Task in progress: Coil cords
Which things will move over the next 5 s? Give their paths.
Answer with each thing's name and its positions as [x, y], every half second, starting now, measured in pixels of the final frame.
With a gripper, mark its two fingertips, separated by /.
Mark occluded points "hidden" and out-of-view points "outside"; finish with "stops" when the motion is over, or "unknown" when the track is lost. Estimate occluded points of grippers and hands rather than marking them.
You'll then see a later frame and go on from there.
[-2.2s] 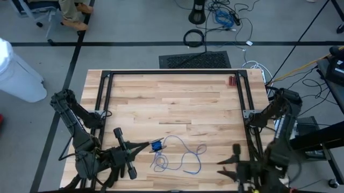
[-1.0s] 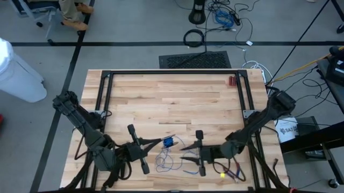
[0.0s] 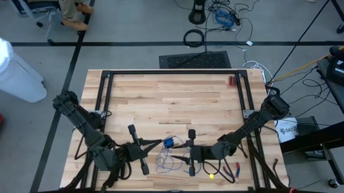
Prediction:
spool of blue wire: [169, 143] [169, 144] [169, 144] [169, 144] [169, 143] [170, 142] [169, 139] [168, 137] [167, 131] [166, 124] [166, 121]
loose blue cord: [178, 158] [178, 158] [178, 158] [178, 158] [178, 158] [179, 158] [182, 154] [184, 151] [185, 149] stops
robot's left gripper: [162, 141]/[162, 141] [162, 142]/[162, 142] [162, 142]/[162, 142] [162, 142]/[162, 142] [163, 141]/[163, 141] [163, 139]/[163, 139] [165, 138]/[165, 139] [163, 137]/[163, 137] [161, 138]/[161, 139] [159, 123]/[159, 123] [159, 122]/[159, 122]
robot's right gripper: [171, 155]/[171, 149] [171, 155]/[171, 152] [172, 155]/[172, 154] [171, 155]/[171, 149] [170, 153]/[170, 153] [171, 169]/[171, 169] [176, 160]/[176, 160] [195, 132]/[195, 132] [197, 126]/[197, 126] [186, 135]/[186, 135] [178, 145]/[178, 142]

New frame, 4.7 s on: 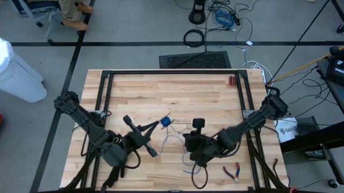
spool of blue wire: [166, 121] [166, 121] [166, 122] [167, 124] [167, 125] [167, 125] [168, 125] [168, 125] [170, 125] [171, 143] [171, 143]
robot's left gripper: [159, 122]/[159, 122] [158, 122]/[158, 122] [159, 123]/[159, 123] [160, 124]/[160, 124] [160, 124]/[160, 124] [160, 124]/[160, 124] [161, 125]/[161, 125] [161, 125]/[161, 125] [163, 124]/[163, 124] [165, 140]/[165, 141] [165, 140]/[165, 140]
robot's right gripper: [184, 134]/[184, 134] [175, 147]/[175, 144] [171, 141]/[172, 135] [172, 141]/[174, 134] [175, 140]/[176, 133] [173, 139]/[175, 132] [171, 135]/[172, 130] [171, 139]/[171, 139] [171, 159]/[171, 159] [184, 146]/[184, 146] [186, 139]/[186, 139]

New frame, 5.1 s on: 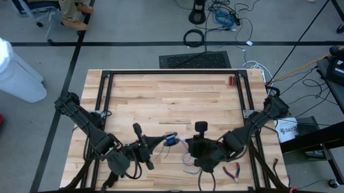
spool of blue wire: [171, 140] [161, 121] [167, 125] [169, 127] [169, 128] [169, 128] [169, 129] [170, 130] [168, 137] [166, 135] [164, 130]
robot's left gripper: [164, 137]/[164, 137] [154, 122]/[154, 122] [159, 124]/[159, 124] [162, 127]/[162, 127] [162, 127]/[162, 127] [162, 128]/[162, 128] [162, 128]/[162, 128] [163, 129]/[163, 129] [160, 137]/[160, 137] [159, 134]/[159, 134] [157, 130]/[157, 130]
robot's right gripper: [186, 139]/[186, 139] [187, 141]/[187, 139] [182, 149]/[182, 144] [173, 144]/[175, 138] [174, 133]/[177, 127] [171, 132]/[172, 129] [169, 142]/[169, 142] [176, 145]/[177, 145] [186, 134]/[186, 134] [183, 143]/[183, 143] [182, 143]/[182, 141]

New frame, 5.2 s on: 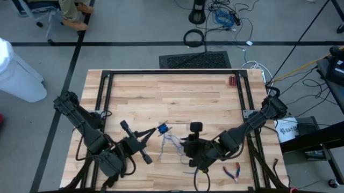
robot's right gripper: [180, 142]/[181, 138] [172, 138]/[173, 134] [168, 136]/[169, 132] [167, 137]/[168, 133] [166, 139]/[167, 138] [168, 136]/[170, 131] [169, 138]/[172, 131] [171, 137]/[173, 131] [170, 134]/[174, 128] [171, 129]/[174, 123] [172, 127]/[172, 127]

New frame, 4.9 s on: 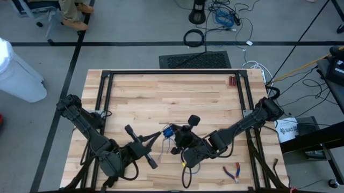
spool of blue wire: [168, 132] [167, 130] [161, 126] [160, 130] [160, 131] [163, 132] [164, 129] [167, 127] [167, 128] [164, 130] [164, 132]
robot's left gripper: [161, 132]/[161, 132] [159, 131]/[159, 131] [155, 127]/[155, 127] [155, 131]/[155, 131] [153, 132]/[153, 132] [156, 133]/[156, 133] [157, 129]/[157, 129] [159, 128]/[160, 128] [160, 129]/[160, 129] [158, 129]/[158, 130] [156, 132]/[156, 132]
robot's right gripper: [171, 125]/[171, 125] [174, 143]/[174, 142] [172, 151]/[172, 151] [183, 141]/[183, 141] [189, 124]/[189, 124] [189, 124]/[189, 122] [185, 141]/[185, 138] [170, 145]/[171, 141] [167, 142]/[168, 138] [166, 145]/[170, 135] [167, 147]/[170, 138]

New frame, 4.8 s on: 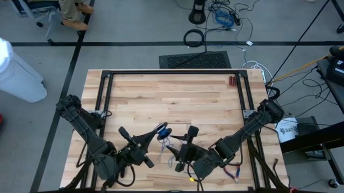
spool of blue wire: [163, 131] [166, 135] [166, 134] [165, 134] [165, 135] [166, 135] [165, 133] [167, 134] [168, 135] stops
robot's right gripper: [167, 146]/[171, 136] [165, 148]/[168, 138] [167, 142]/[170, 133] [170, 152]/[173, 142] [171, 153]/[173, 145] [171, 145]/[173, 141] [166, 144]/[168, 137] [175, 144]/[178, 136] [170, 150]/[173, 143] [171, 151]/[175, 146] [175, 154]/[179, 148]

